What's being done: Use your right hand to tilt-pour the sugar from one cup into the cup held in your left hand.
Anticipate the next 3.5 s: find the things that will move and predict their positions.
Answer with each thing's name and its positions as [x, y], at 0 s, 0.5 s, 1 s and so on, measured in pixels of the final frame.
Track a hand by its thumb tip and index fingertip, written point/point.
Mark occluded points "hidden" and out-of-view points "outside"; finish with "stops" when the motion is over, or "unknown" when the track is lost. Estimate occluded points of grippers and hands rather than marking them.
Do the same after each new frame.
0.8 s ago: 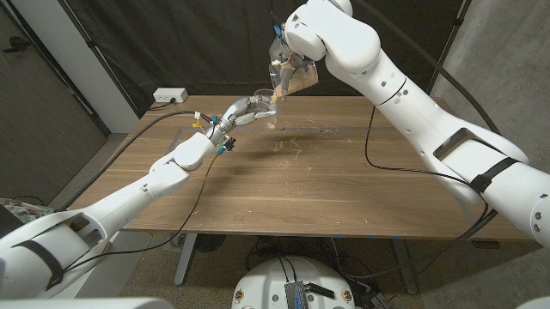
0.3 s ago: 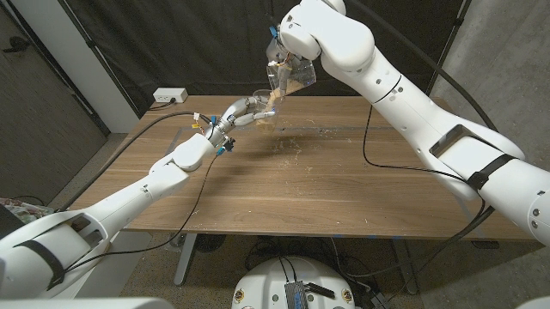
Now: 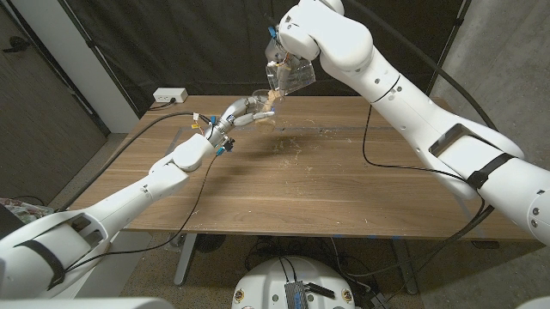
clear plastic cup: [290, 76] [291, 74] [293, 57] [305, 40] [326, 51] [341, 69] [353, 85] [361, 97]
clear plastic cup: [266, 109] [266, 108] [266, 107] [263, 104] [261, 103] [256, 102] [250, 100] [242, 99]
light brown sugar: [268, 112] [267, 120] [267, 119] [264, 117] [262, 115] [259, 114] [253, 112] [247, 111]
left robot hand: [274, 112]/[270, 102] [274, 113]/[271, 104] [273, 112]/[271, 102] [271, 110]/[269, 101] [268, 108]/[268, 99] [264, 107]/[263, 97] [258, 105]/[256, 95] [249, 101]/[246, 94]
right robot hand: [281, 90]/[278, 74] [281, 87]/[278, 71] [280, 70]/[280, 53] [294, 40]/[297, 28] [314, 46]/[321, 36] [331, 61]/[337, 54] [347, 75]/[351, 71] [357, 88]/[358, 84]

